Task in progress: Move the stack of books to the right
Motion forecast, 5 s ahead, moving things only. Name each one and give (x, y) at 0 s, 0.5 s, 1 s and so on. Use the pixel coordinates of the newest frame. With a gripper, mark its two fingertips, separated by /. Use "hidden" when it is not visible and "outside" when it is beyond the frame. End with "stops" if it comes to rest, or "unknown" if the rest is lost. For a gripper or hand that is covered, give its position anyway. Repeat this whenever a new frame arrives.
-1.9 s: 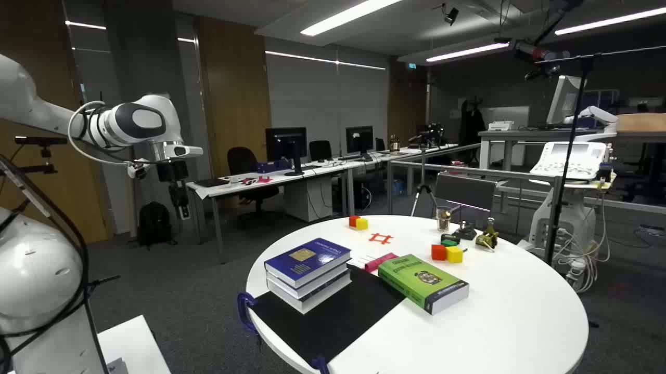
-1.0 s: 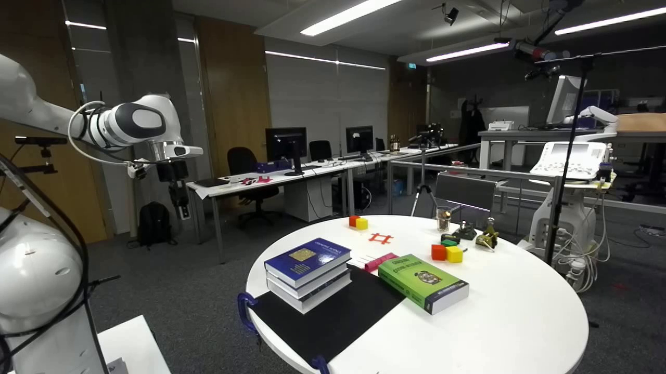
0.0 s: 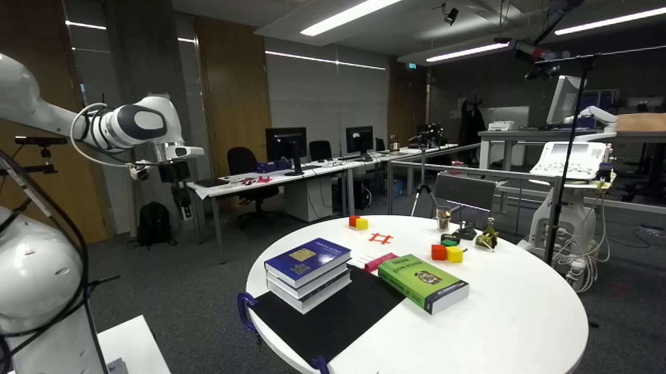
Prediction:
gripper: (191, 218)/(187, 218) (203, 224)/(204, 223) (221, 226)/(227, 222) (240, 229)/(249, 221) (245, 235)/(254, 227) (252, 233)/(262, 223) (268, 232)/(278, 222) stops

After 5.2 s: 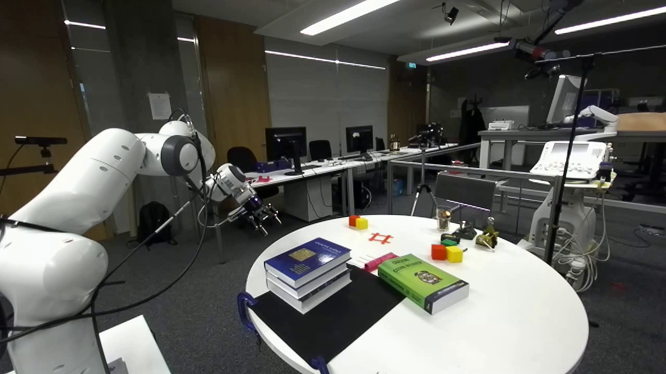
gripper: (268, 234)/(280, 224) (268, 234)/(280, 224) (268, 234)/(280, 224) (268, 234)/(280, 224) (268, 234)/(280, 224) (268, 234)/(280, 224) (268, 235)/(280, 225) (266, 236)/(279, 226) (268, 239)/(282, 228) (272, 242)/(286, 232) (274, 246)/(289, 235)

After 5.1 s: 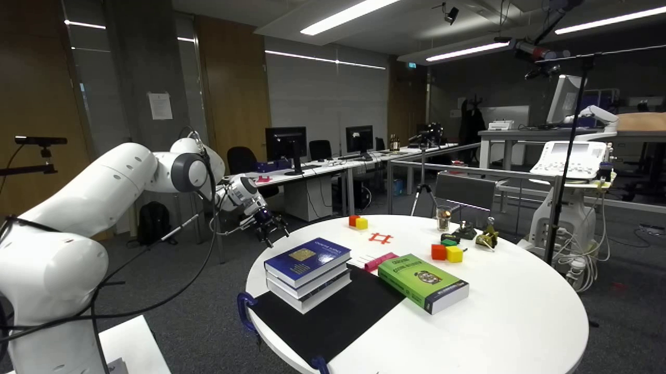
gripper: (274, 246)/(289, 236) (274, 250)/(289, 240) (275, 253)/(290, 244) (274, 256)/(290, 246) (275, 257)/(291, 247) (277, 257)/(294, 248) (278, 258)/(295, 249) (278, 262)/(294, 252) stops

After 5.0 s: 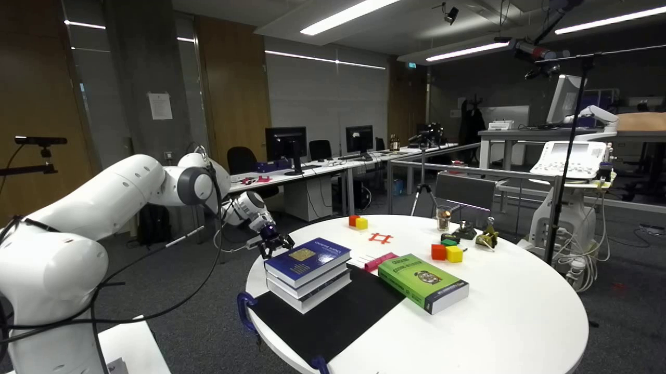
gripper: (278, 264)/(295, 256) (277, 266)/(294, 259) (277, 269)/(294, 261) (278, 269)/(295, 262) (278, 272)/(296, 265) (278, 273)/(296, 266) (278, 273)/(296, 266) (278, 274)/(297, 267) (279, 276)/(298, 270) stops

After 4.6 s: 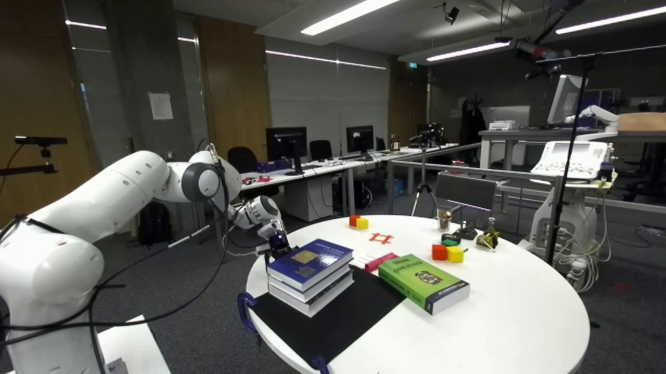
stack of blue books: (310, 276) (313, 278) (314, 279) (315, 280) (316, 282) (318, 283) (320, 284) (321, 285) stops
gripper: (280, 277)/(300, 271) (281, 277)/(303, 271) (282, 278)/(304, 272) (283, 278)/(305, 273) (284, 279)/(306, 274) (286, 280)/(308, 275) (287, 281)/(309, 276) stops

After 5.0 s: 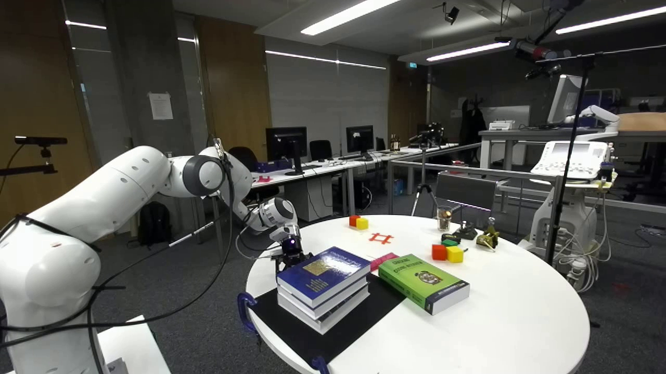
gripper: (288, 285)/(312, 280) (288, 285)/(312, 280) (288, 283)/(311, 278) (285, 277)/(308, 271) (284, 267)/(305, 261) (283, 253)/(303, 246) (287, 237)/(305, 229) (288, 229)/(303, 221) (282, 225)/(296, 219) (278, 222)/(290, 217) (278, 222)/(287, 218)

